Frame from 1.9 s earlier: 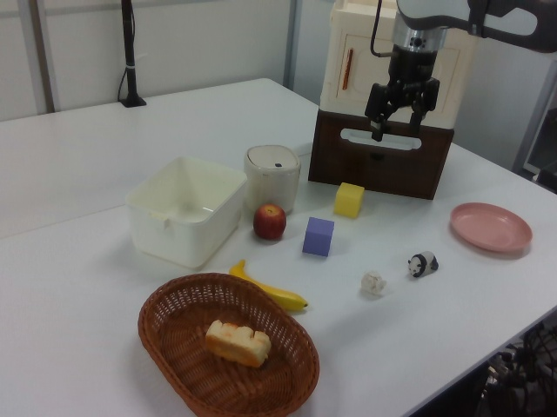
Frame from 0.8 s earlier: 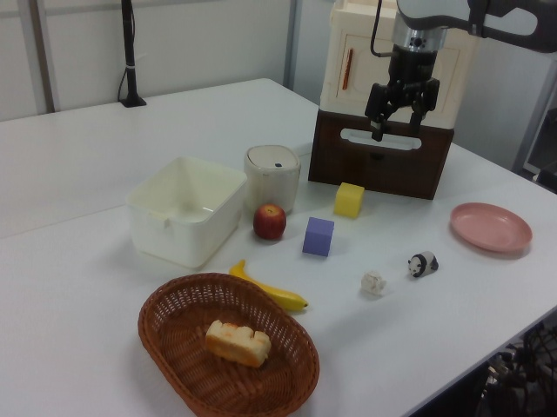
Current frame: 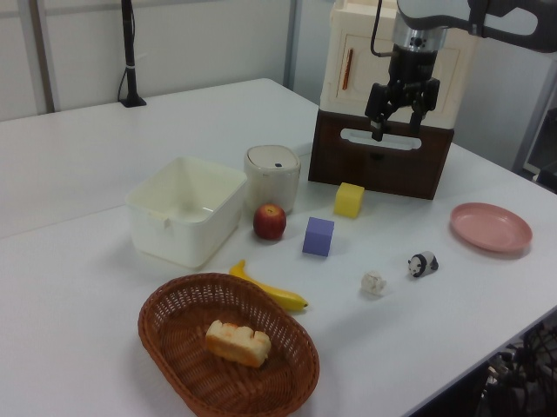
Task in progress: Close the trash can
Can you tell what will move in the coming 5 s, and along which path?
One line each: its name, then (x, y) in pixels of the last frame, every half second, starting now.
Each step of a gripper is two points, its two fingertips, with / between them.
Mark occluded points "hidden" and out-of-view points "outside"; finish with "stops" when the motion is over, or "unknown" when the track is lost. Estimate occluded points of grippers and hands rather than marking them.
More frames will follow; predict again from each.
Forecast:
gripper: (411, 133)/(378, 140) (411, 133)/(378, 140) (412, 133)/(378, 139) (413, 132)/(378, 139) (413, 132)/(378, 139) (399, 127)/(365, 133) (388, 121)/(354, 126) (374, 121)/(349, 125) (336, 127)/(335, 127) (307, 140)/(307, 140) (298, 153)/(298, 153)

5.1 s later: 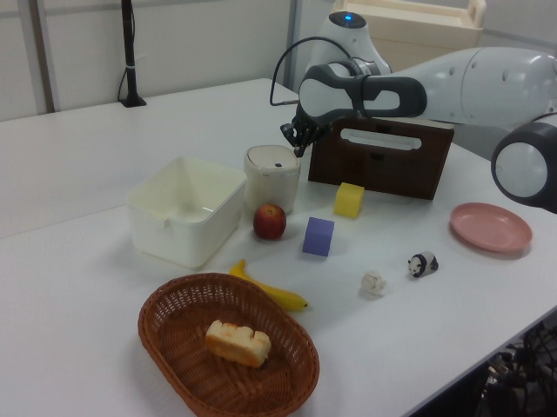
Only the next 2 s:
gripper: (298, 155)/(298, 155) (296, 159)/(296, 159) (304, 131)/(303, 131) (361, 129)/(346, 131) (394, 133)/(357, 141)

